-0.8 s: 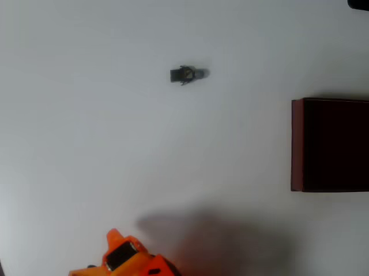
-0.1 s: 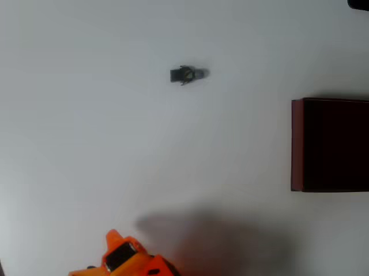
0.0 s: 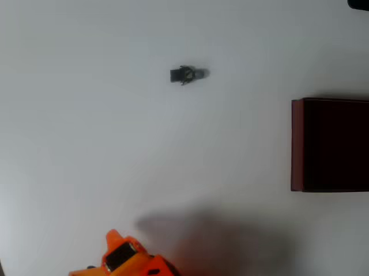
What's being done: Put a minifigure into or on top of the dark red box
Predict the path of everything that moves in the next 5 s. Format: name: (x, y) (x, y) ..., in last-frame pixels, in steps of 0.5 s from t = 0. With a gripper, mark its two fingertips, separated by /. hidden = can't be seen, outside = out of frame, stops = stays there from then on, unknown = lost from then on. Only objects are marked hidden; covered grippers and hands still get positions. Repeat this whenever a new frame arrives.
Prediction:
gripper: (116, 234)/(116, 234) (91, 212)/(91, 211) (134, 174)/(133, 160) (179, 136)/(177, 123) (187, 97)/(185, 85) (198, 84)/(197, 72) (192, 80)/(190, 68) (191, 84)/(190, 73) (190, 77)/(190, 71) (327, 148)/(332, 144) (337, 159)/(350, 151)

